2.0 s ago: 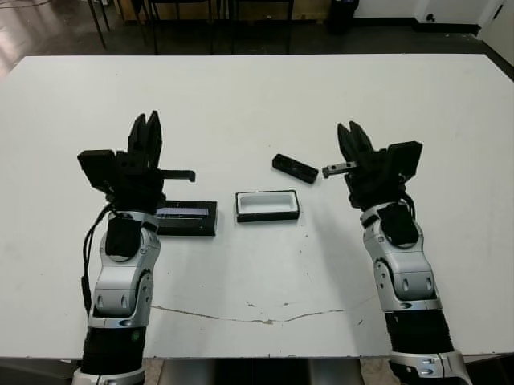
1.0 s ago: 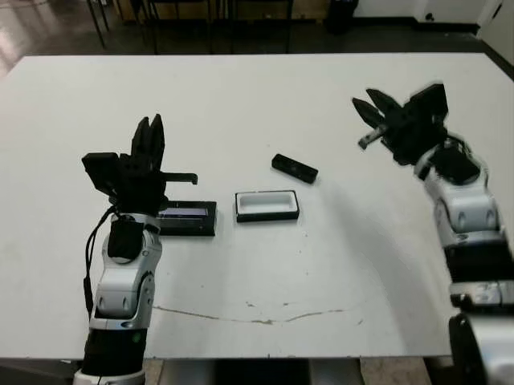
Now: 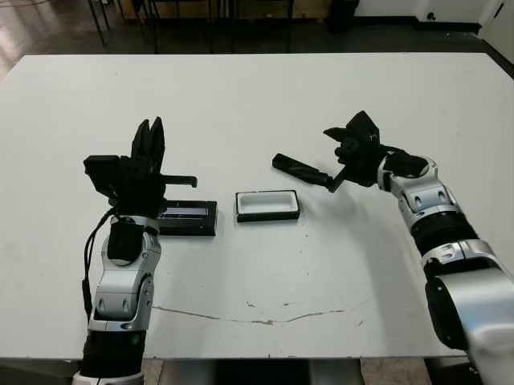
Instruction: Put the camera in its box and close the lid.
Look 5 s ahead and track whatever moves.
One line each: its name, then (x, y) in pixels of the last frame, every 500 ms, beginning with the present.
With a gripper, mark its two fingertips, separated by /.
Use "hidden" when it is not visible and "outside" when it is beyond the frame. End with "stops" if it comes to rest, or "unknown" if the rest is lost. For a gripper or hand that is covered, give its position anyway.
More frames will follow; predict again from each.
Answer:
small black camera: (295, 168) (295, 168) (295, 167) (294, 163) (292, 141) (285, 153) (276, 188) (278, 199) (269, 201) stops
right gripper: (292, 171)/(324, 132) (288, 178)/(322, 145) (291, 176)/(309, 157) (292, 172)/(304, 157) (295, 152)/(302, 133) (291, 164)/(294, 143) (282, 197)/(282, 174) (283, 207)/(283, 184) (274, 210)/(273, 187) (280, 190)/(290, 163) (290, 164)/(315, 133)

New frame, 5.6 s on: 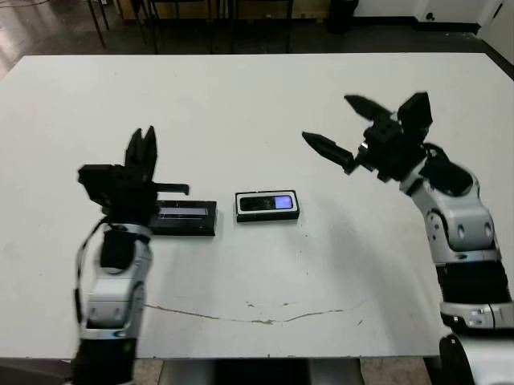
black box lid: (180, 218) (180, 218) (180, 218) (180, 218) (180, 218) (180, 217) (177, 213) (176, 186) (208, 176) (234, 188) (239, 198)
left gripper: (140, 128)/(152, 126) (167, 138)/(175, 167) (194, 148)/(198, 209) (203, 173)/(198, 227) (192, 188)/(187, 244) (180, 199)/(179, 244) (167, 200)/(173, 232) (162, 178)/(173, 208) (193, 167)/(207, 200) (218, 180)/(227, 217) (224, 192)/(229, 229)
right gripper: (302, 133)/(345, 96) (322, 141)/(347, 119) (341, 149)/(349, 141) (344, 150)/(352, 143) (346, 153)/(354, 145) (348, 155)/(356, 147) (348, 158)/(355, 149) (346, 160)/(353, 151) (338, 160)/(345, 152) stops

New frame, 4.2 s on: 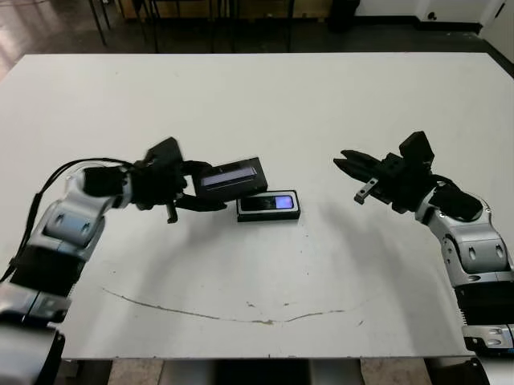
black box lid: (230, 181) (236, 193) (241, 200) (243, 201) (243, 189) (244, 188) (245, 193) (247, 194) (250, 195) (267, 196) (271, 205)
left gripper: (214, 169)/(226, 206) (222, 188)/(228, 224) (226, 195)/(229, 232) (228, 195)/(230, 232) (228, 185)/(233, 220) (229, 186)/(234, 221) (229, 192)/(234, 227) (231, 193)/(235, 227) (233, 193)/(236, 228) (248, 193)/(254, 227) (253, 194)/(258, 229)
right gripper: (333, 160)/(341, 152) (335, 162)/(342, 154) (336, 162)/(344, 154) (337, 162)/(345, 154) (338, 164)/(346, 156) (338, 166)/(346, 158) (337, 167)/(345, 159) (337, 168)/(345, 160) (337, 168)/(345, 161) (337, 166)/(345, 158) (341, 160)/(349, 153)

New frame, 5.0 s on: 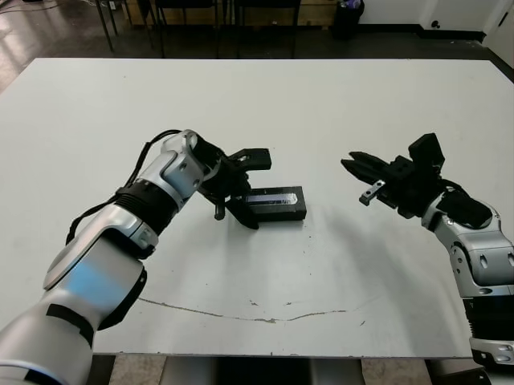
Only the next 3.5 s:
left gripper: (253, 194)/(258, 229) (265, 180)/(277, 228) (202, 177)/(224, 226) (138, 175)/(172, 224) (206, 166)/(228, 192) (273, 156)/(284, 160) (279, 190)/(288, 193) (228, 177)/(238, 180)
right gripper: (341, 160)/(349, 153) (342, 160)/(350, 153) (341, 162)/(349, 155) (341, 164)/(349, 157) (345, 158)/(353, 151) (349, 152)/(357, 145) stops

